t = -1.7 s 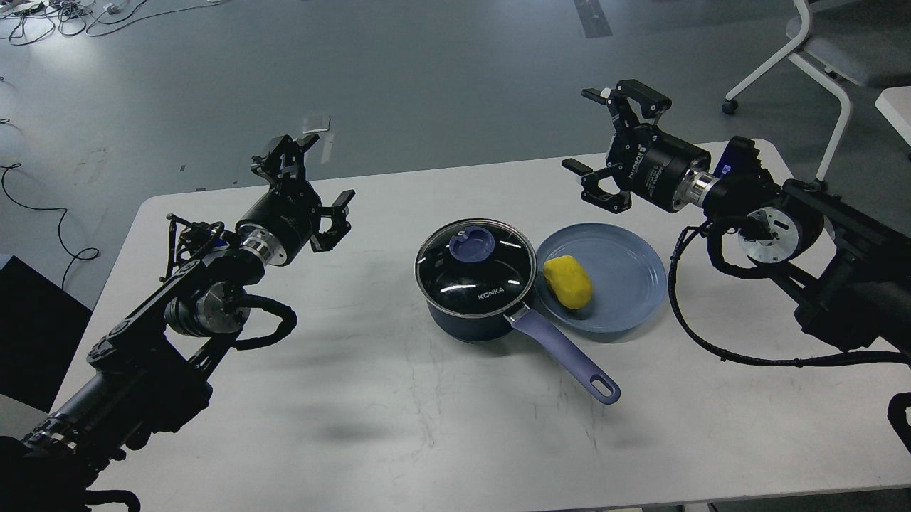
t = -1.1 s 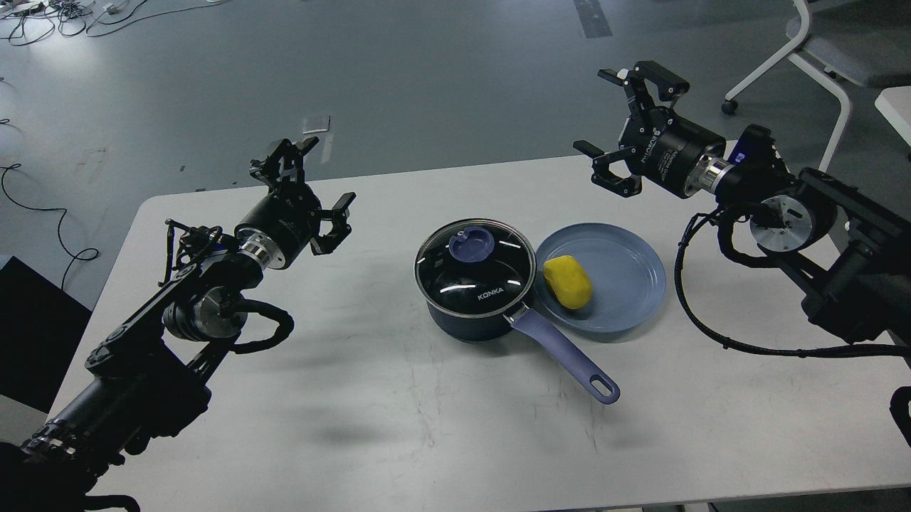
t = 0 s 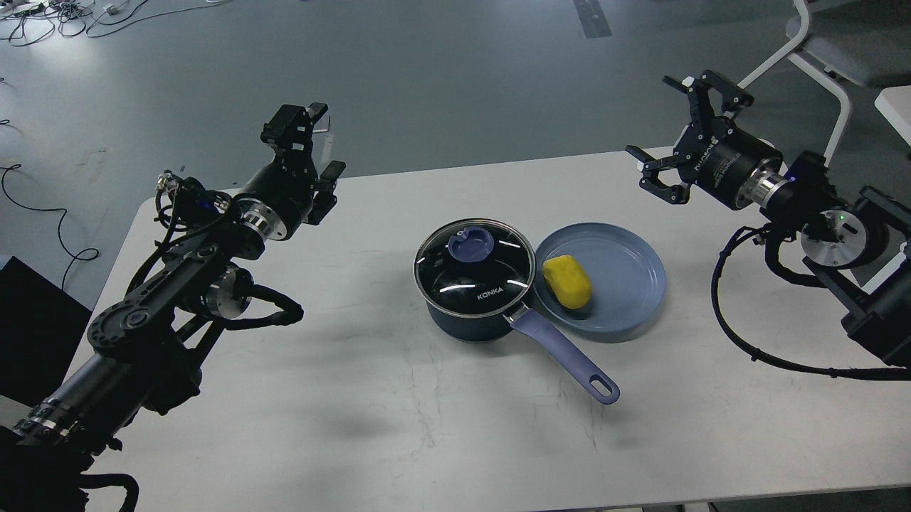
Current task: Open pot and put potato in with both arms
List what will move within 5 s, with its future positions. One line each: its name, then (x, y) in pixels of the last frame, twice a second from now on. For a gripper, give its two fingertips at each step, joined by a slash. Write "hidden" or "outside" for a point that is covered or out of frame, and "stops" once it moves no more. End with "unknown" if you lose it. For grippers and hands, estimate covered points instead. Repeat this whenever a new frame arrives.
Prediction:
glass lid with blue knob: (475, 266) (475, 266) (475, 266) (475, 266) (475, 266) (475, 266) (475, 266) (475, 266) (475, 266) (475, 264) (462, 239)
robot's left gripper: (326, 80)/(334, 132) (456, 135)/(418, 119) (487, 219)/(445, 181) (502, 237)/(466, 193) (518, 251)/(482, 207) (513, 262)/(477, 219) (509, 262)/(473, 221) (502, 275)/(467, 235) (502, 273)/(471, 238) (497, 262)/(476, 240) (495, 241)/(475, 220)
robot's right gripper: (677, 91)/(638, 152) (704, 103)/(662, 162) (705, 105)/(663, 164) (706, 108)/(665, 166) (708, 109)/(667, 168) (708, 112)/(668, 170) (708, 113)/(668, 171) (713, 119)/(673, 177) (716, 123)/(677, 180) stops

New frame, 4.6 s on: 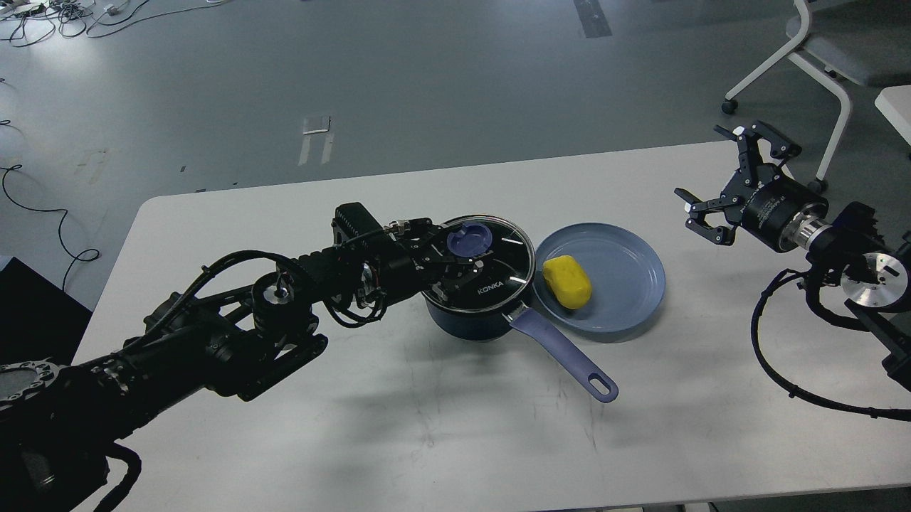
glass lid with blue knob: (475, 263) (458, 232) (350, 251) (313, 282) (313, 300) (312, 306) stops
robot's left gripper: (496, 259)/(475, 238) (487, 226)/(466, 205) (353, 242)/(331, 226) (323, 277)/(299, 263) (330, 295)/(304, 280) (330, 320)/(300, 300) (328, 268)/(285, 255) (338, 160)/(301, 165) (314, 33)/(323, 96) (313, 59)/(322, 119) (315, 69)/(324, 128)
robot's right gripper: (714, 128)/(676, 185) (714, 129)/(676, 186) (702, 136)/(667, 194) (700, 137)/(665, 194) (702, 136)/(667, 194) (703, 136)/(668, 193) (704, 135)/(669, 192) (695, 134)/(666, 193) (623, 149)/(658, 164) (577, 249)/(618, 237) (540, 288)/(579, 274)

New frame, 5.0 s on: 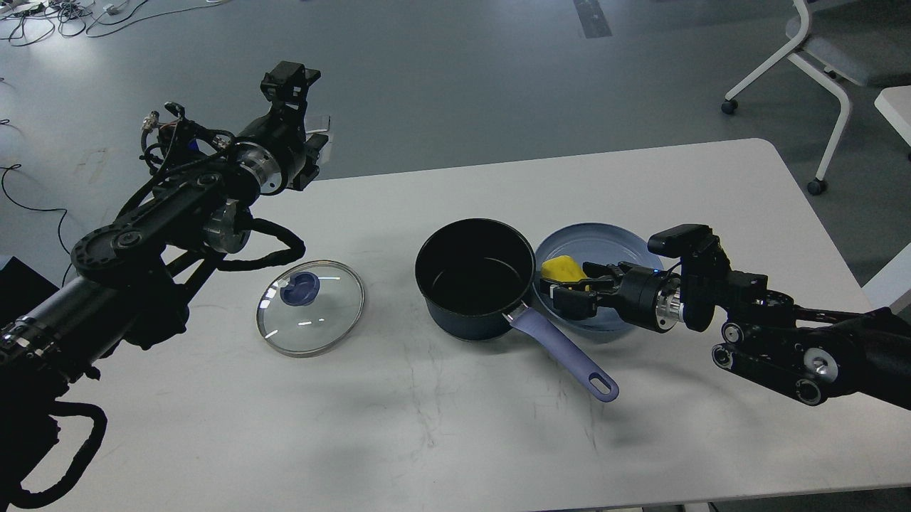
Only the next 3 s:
yellow potato: (567, 282) (567, 277) (591, 236) (524, 218) (485, 237) (495, 261) (494, 260)
robot's left gripper: (315, 69)/(324, 128) (318, 73)/(326, 131) (319, 77)/(326, 135) (314, 76)/(321, 133) (314, 75)/(323, 133) (324, 89)/(344, 147) unknown
robot's right gripper: (540, 288)/(579, 274) (551, 288)/(570, 281) (577, 245)/(592, 238) (505, 227)/(520, 220) (465, 235)/(506, 222) (499, 93)/(517, 141) unknown

